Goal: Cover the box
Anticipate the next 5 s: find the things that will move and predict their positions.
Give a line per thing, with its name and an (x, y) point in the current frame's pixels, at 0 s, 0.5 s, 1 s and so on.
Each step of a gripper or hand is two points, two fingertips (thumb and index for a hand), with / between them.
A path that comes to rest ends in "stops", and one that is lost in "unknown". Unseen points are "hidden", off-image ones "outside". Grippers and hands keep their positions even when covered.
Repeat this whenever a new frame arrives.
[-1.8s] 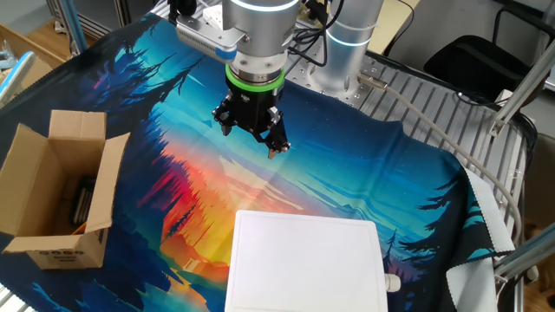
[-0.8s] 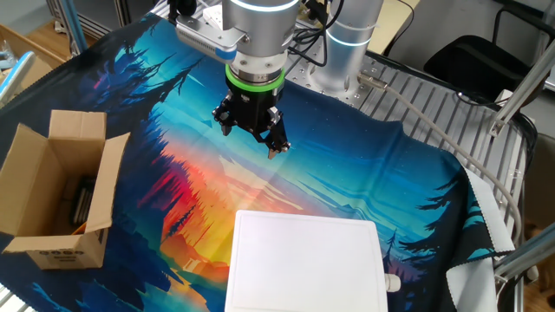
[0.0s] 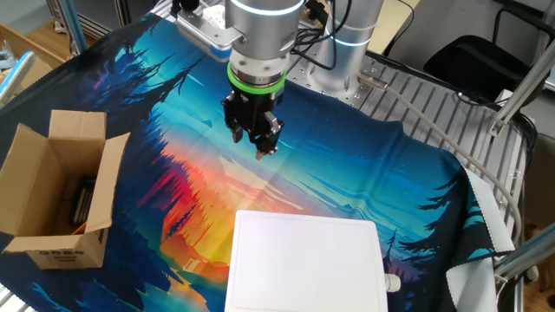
gripper: (263, 155)/(238, 136) (251, 149)/(248, 147) (237, 156)/(237, 156) (219, 165)/(219, 165) (191, 169)/(191, 169) (175, 174)/(175, 174) (179, 178)/(175, 170) (180, 176)/(177, 168) (179, 172)/(179, 172) (177, 174)/(177, 174) (158, 186)/(158, 186)

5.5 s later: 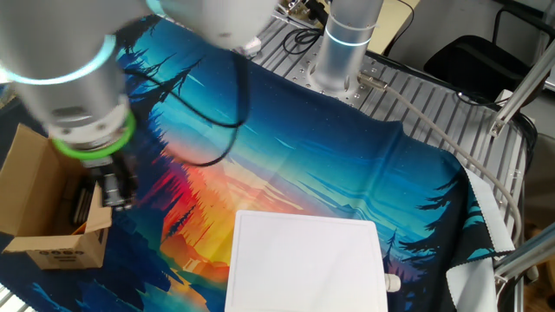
gripper: (129, 202)/(128, 192) (99, 212)/(99, 201) (89, 220)/(91, 199) (70, 228)/(73, 207) (79, 230)/(81, 209) (73, 238)/(76, 217) (80, 233)/(83, 213) (76, 236)/(80, 216) (76, 239)/(79, 219) (79, 244)/(86, 214) (85, 248)/(91, 226)

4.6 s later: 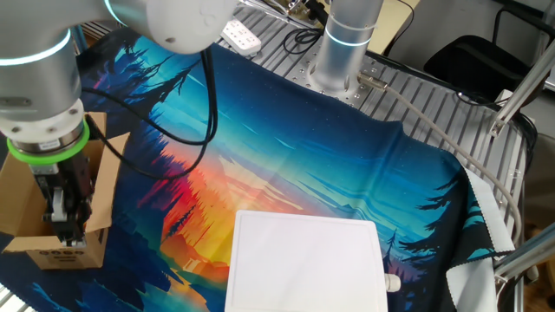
gripper: (79, 247)/(87, 216) (86, 248)/(92, 226) (87, 250)/(96, 221) (85, 256)/(95, 222) (86, 256)/(95, 221) (87, 256)/(95, 222) (86, 255)/(94, 221) (83, 247)/(92, 214) (75, 245)/(84, 212) (80, 244)/(89, 212) (76, 248)/(87, 216)

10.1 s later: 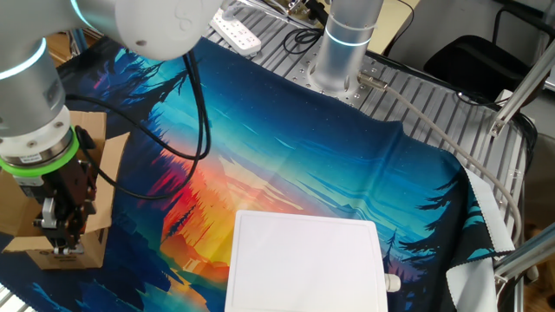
open cardboard box: (61, 191) (61, 191) (61, 191) (61, 191) (69, 181) (74, 176) (101, 160) (112, 148) stops
human hand: outside outside outside (67, 288)/(56, 268) (60, 270)/(45, 255) (47, 259)/(38, 247) (94, 242)/(62, 224) (57, 270)/(44, 258) outside outside outside
gripper: (79, 248)/(90, 216) (77, 249)/(92, 212) (75, 251)/(91, 211) (74, 251)/(89, 207) (75, 249)/(88, 205) (73, 252)/(82, 207) (79, 246)/(87, 202) (74, 251)/(81, 207) (73, 243)/(81, 198) (57, 232)/(69, 186) (58, 235)/(71, 190)

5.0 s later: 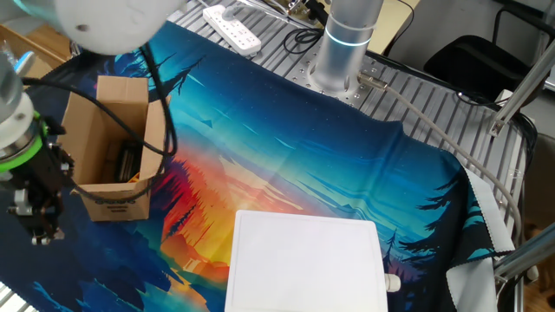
gripper: (61, 234)/(73, 189) (59, 228)/(71, 183) (53, 231)/(65, 186) (59, 227)/(71, 184) (57, 229)/(69, 186) (56, 230)/(69, 186) (58, 229)/(71, 186) (64, 228)/(76, 185) (76, 220)/(87, 178) (90, 211)/(98, 169) (113, 196)/(116, 157)

